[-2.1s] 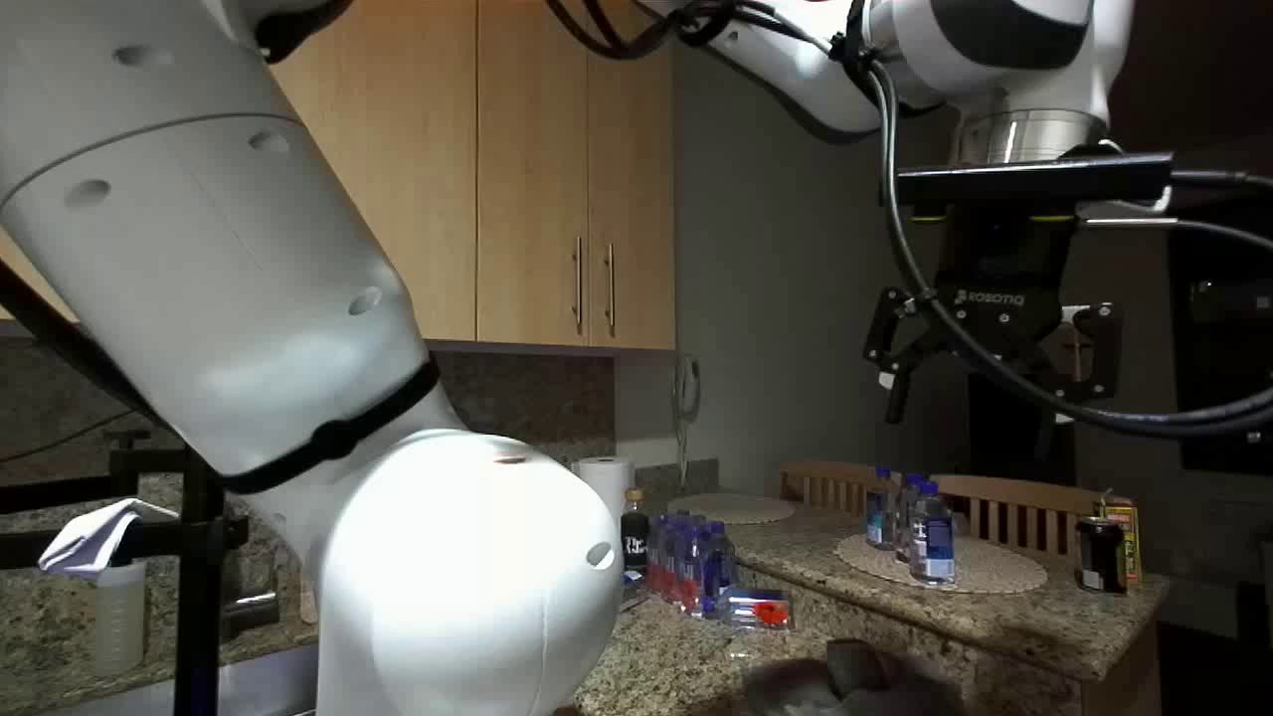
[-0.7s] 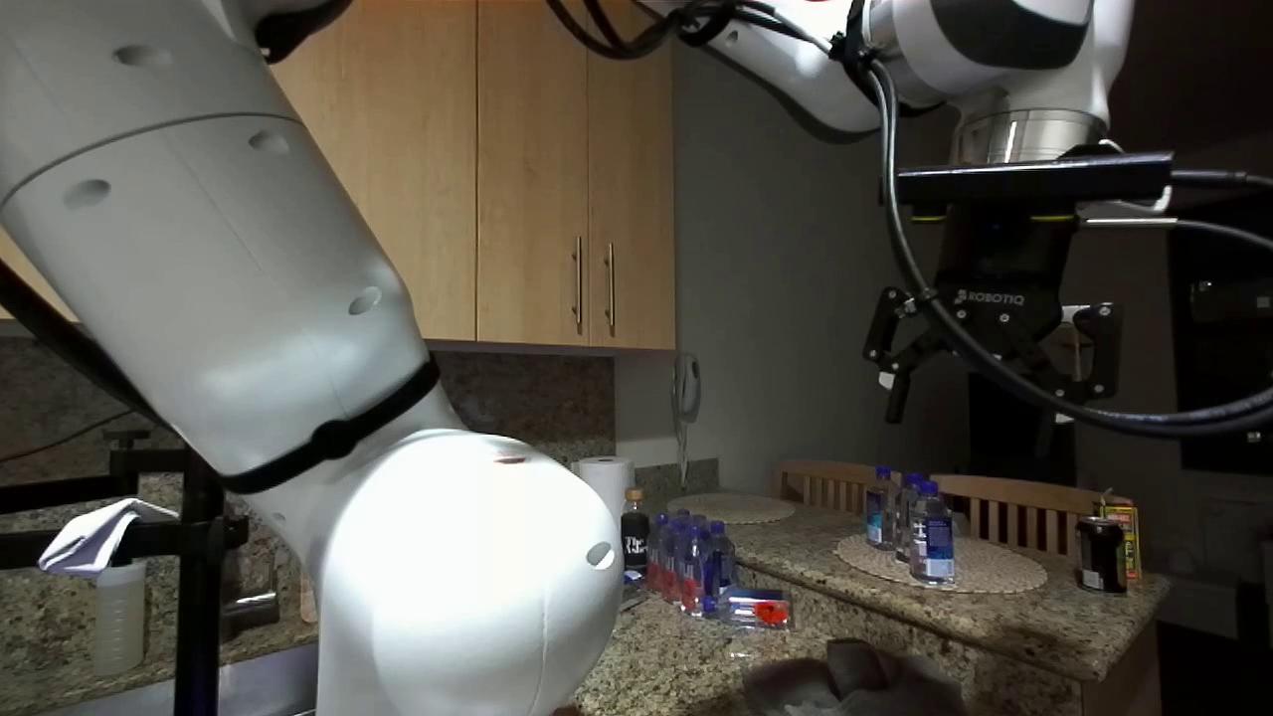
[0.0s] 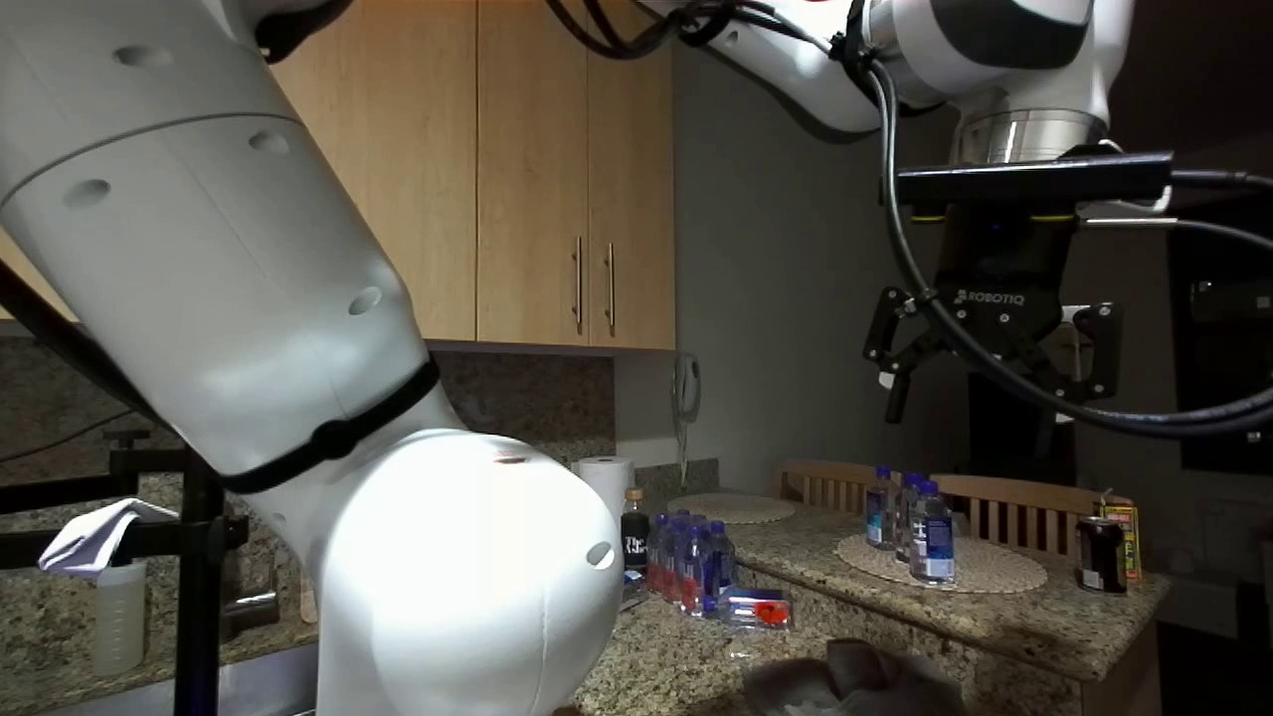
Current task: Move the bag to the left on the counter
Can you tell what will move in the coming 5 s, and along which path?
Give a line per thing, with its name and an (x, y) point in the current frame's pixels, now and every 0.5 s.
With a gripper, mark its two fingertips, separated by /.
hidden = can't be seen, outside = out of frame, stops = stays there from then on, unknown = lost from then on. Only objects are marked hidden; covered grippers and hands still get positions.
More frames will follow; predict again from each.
gripper: (1037, 456)/(901, 426) (1037, 456)/(901, 426) (1037, 456)/(901, 426) (1037, 456)/(901, 426) (1037, 456)/(901, 426) (1036, 456)/(901, 426) (1024, 479)/(903, 457) (984, 535)/(876, 514) (922, 570)/(828, 552) (864, 595)/(780, 579) (868, 595)/(784, 579)

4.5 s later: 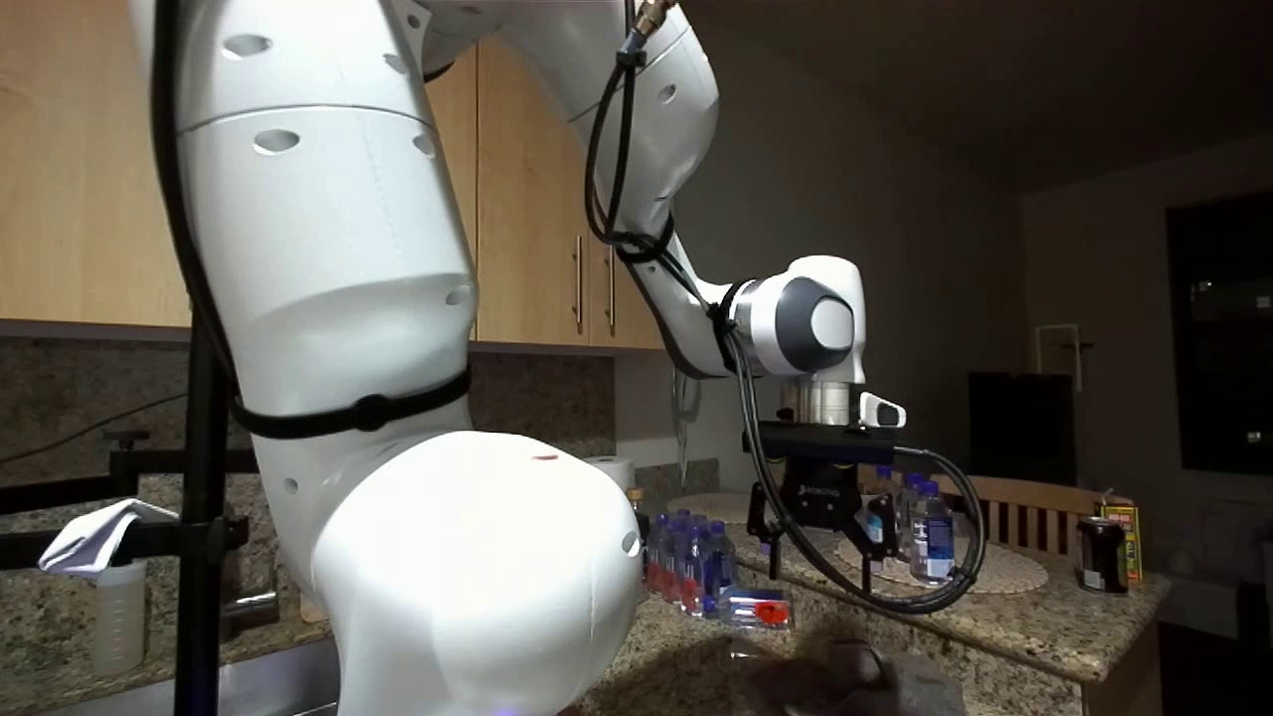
gripper: (864, 594)/(780, 579) (868, 595)/(784, 579) (874, 613)/(791, 598) (884, 629)/(809, 620) (898, 672)/(827, 664) (909, 670)/(841, 663) (955, 669)/(883, 662) (959, 705)/(883, 688) (918, 707)/(859, 681) (889, 709)/(865, 696) (867, 699)/(862, 696)

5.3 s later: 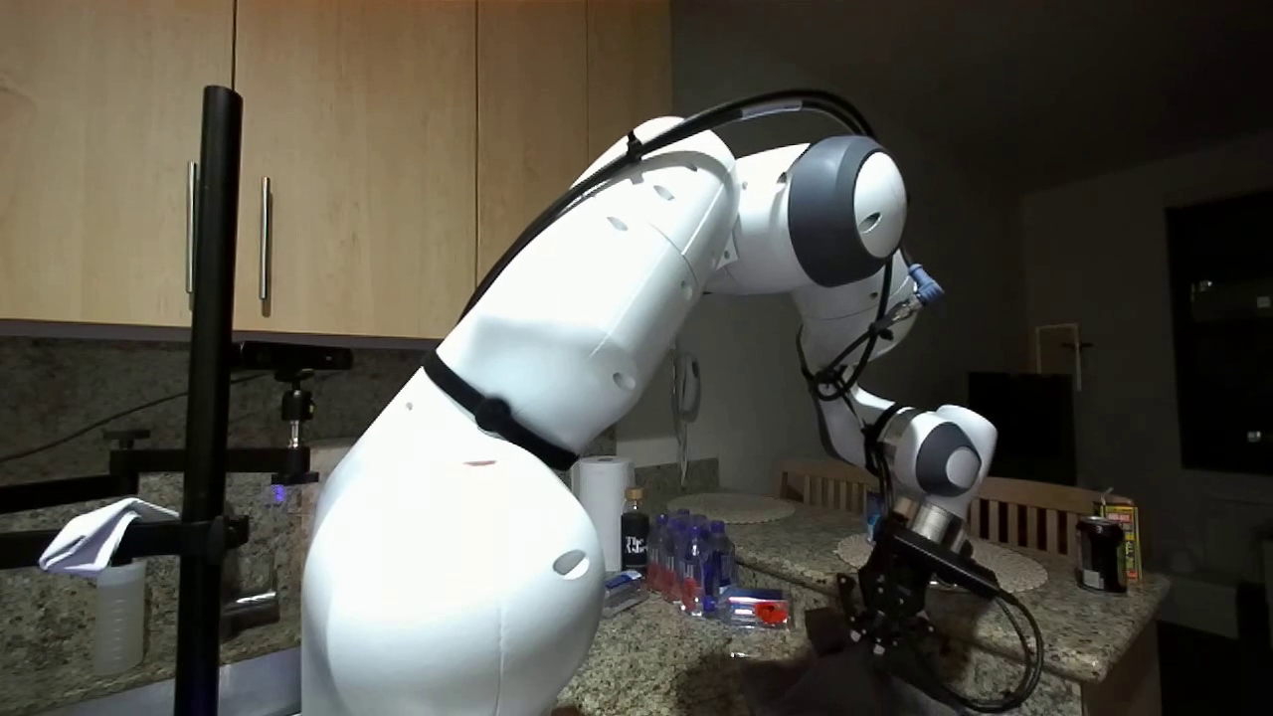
gray cloth bag: (859, 684) (839, 662) (812, 642) (766, 624) (728, 618) (708, 619) (695, 626) (692, 640) (690, 652) stops
gripper: (860, 668)/(854, 665) (837, 616)/(833, 614) (798, 574)/(794, 572) (745, 533)/(741, 531) (704, 513)/(700, 512) (675, 517)/(672, 516) (661, 525)/(658, 524) (668, 549)/(665, 549) (684, 610)/(680, 609) (686, 631)/(682, 631) (696, 630)/(675, 625)

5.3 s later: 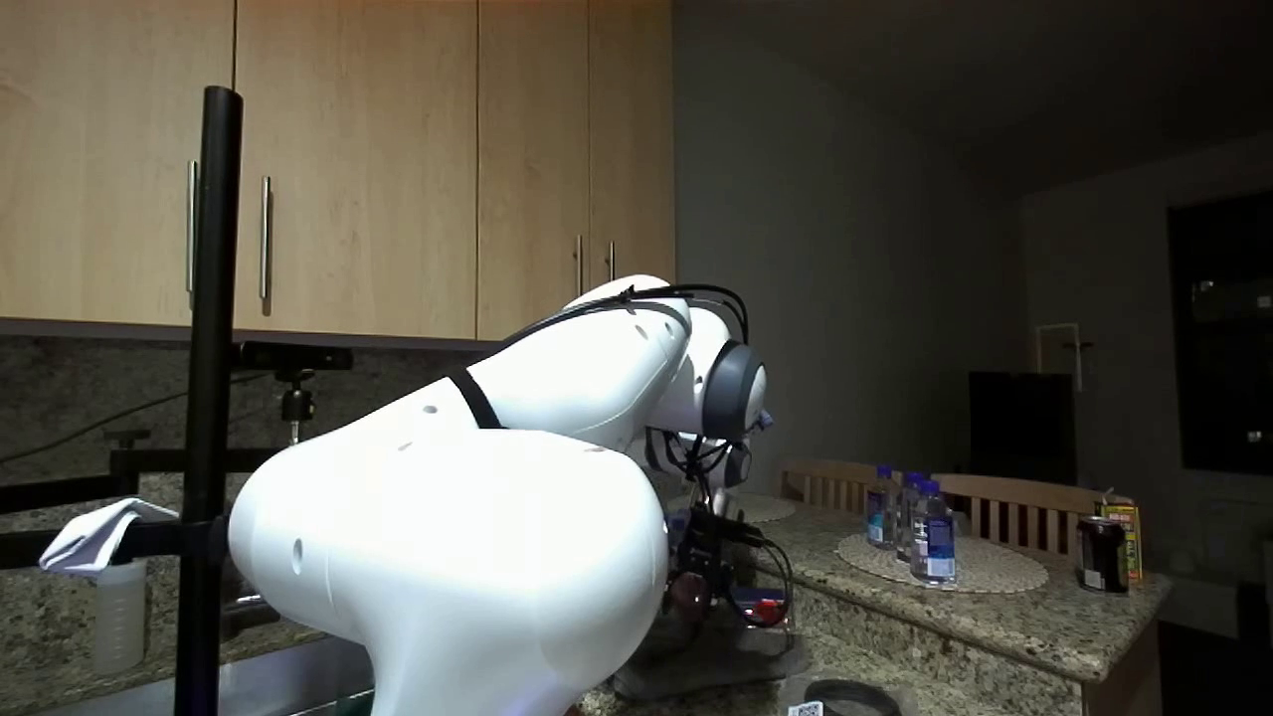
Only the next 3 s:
gripper: (703, 618)/(667, 608) (711, 564)/(667, 550) (751, 532)/(703, 514) (818, 512)/(765, 493) (898, 481)/(838, 467) (949, 483)/(880, 477) (939, 507)/(865, 499)

